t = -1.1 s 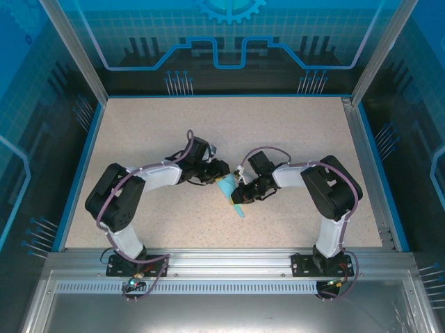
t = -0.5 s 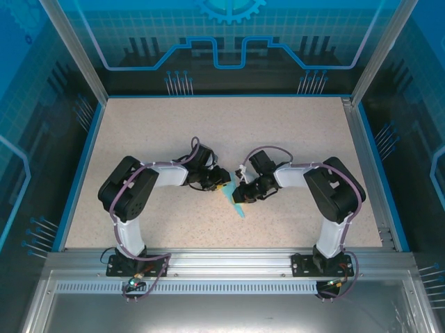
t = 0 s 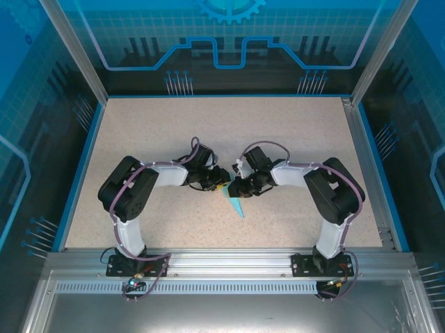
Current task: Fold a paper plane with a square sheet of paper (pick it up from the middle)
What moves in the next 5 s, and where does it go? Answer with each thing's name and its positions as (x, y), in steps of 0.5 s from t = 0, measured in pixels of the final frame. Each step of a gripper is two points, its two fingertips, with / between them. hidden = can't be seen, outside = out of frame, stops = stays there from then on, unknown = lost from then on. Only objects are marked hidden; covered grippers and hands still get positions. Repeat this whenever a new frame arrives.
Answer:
blue paper plane: (229, 190) (229, 190) (229, 190) (227, 188) (227, 188) (225, 188) (225, 188) (225, 188) (226, 185) (232, 169) (238, 170)
robot's left gripper: (225, 185)/(229, 182) (225, 185)/(229, 182) (225, 184)/(230, 181) (215, 172)/(229, 166) (212, 188)/(226, 183) (210, 192)/(217, 190) (209, 192)/(216, 190) (210, 192)/(216, 190) (209, 189)/(215, 187) (198, 180)/(206, 177) (194, 185)/(202, 181)
robot's right gripper: (229, 196)/(231, 196) (232, 202)/(235, 202) (242, 217)/(245, 216) (253, 197)/(260, 197) (243, 191)/(250, 191) (230, 189)/(238, 189) (227, 190)/(235, 190) (225, 195)/(231, 195) (227, 198)/(228, 198) (238, 172)/(238, 172) (241, 176)/(241, 176)

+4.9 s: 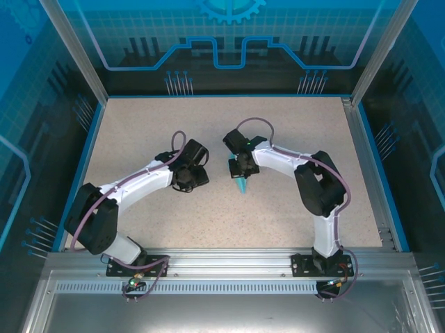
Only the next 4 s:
robot's left gripper: (195, 184)/(203, 181) (192, 184)/(200, 180) (191, 184)/(199, 181) (191, 184)/(200, 180) (172, 171)/(191, 164) (133, 166)/(158, 158) (136, 159)/(160, 154) (138, 158)/(162, 155) (139, 157)/(162, 154)
robot's right gripper: (240, 173)/(240, 173) (240, 178)/(242, 178) (237, 178)/(245, 178) (233, 174)/(245, 173) (263, 144)/(291, 144) (303, 168)/(328, 170) (290, 157)/(313, 155) (285, 158)/(308, 154) (285, 158)/(308, 154)

